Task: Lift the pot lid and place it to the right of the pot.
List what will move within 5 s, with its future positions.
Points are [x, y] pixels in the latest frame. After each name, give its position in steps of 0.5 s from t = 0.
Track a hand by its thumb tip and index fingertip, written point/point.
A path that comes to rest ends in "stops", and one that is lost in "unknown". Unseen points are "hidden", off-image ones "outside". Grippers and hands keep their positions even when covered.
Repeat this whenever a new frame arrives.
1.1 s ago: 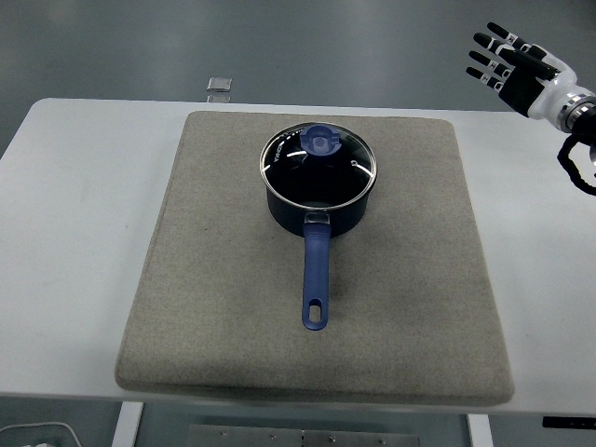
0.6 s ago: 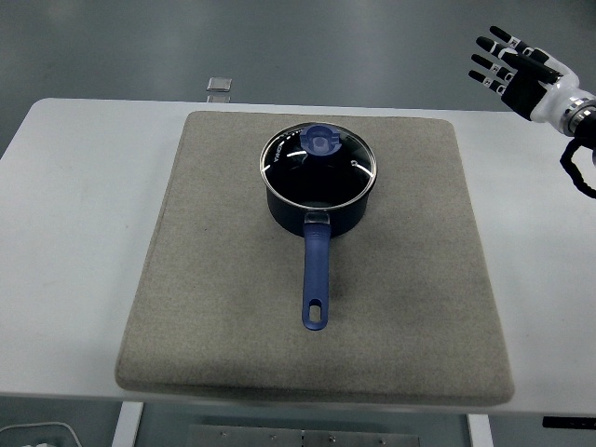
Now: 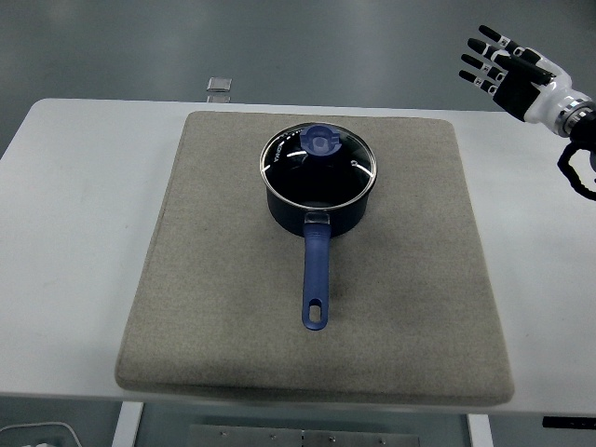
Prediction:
glass pot lid with blue knob: [319, 165] [319, 165] [319, 165] [319, 165] [319, 165] [319, 165] [319, 165] [319, 165] [319, 163] [340, 141] [386, 116]
black and white robot hand: [469, 42]/[481, 28] [454, 65]/[465, 37] [392, 94]/[391, 43] [359, 138]/[336, 83] [345, 147]/[305, 95] [335, 163]/[294, 117] [334, 164]/[297, 126] [328, 163]/[295, 135] [327, 157]/[297, 135] [347, 135]/[322, 110] [390, 109]/[371, 82]

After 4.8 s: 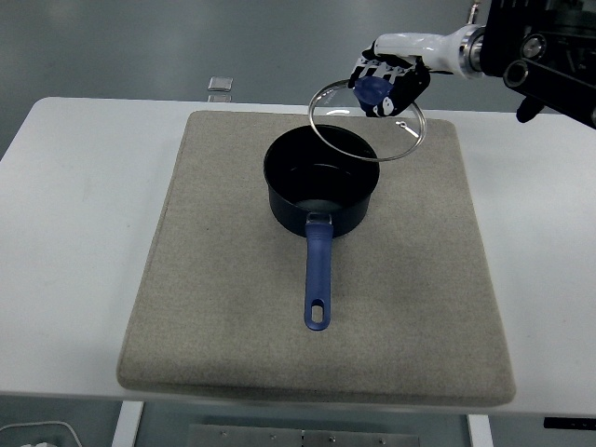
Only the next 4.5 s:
glass pot lid with blue knob: [367, 120] [411, 112] [424, 138] [425, 157] [418, 165] stops
black and white robot hand: [372, 113]/[350, 85] [415, 106]/[398, 78] [426, 132]/[413, 105] [427, 152]/[415, 125] [413, 150]/[401, 112] [394, 117]/[391, 69] [402, 67]/[409, 34] [434, 41]/[445, 25] [444, 37]/[455, 25] [442, 36]/[454, 25]

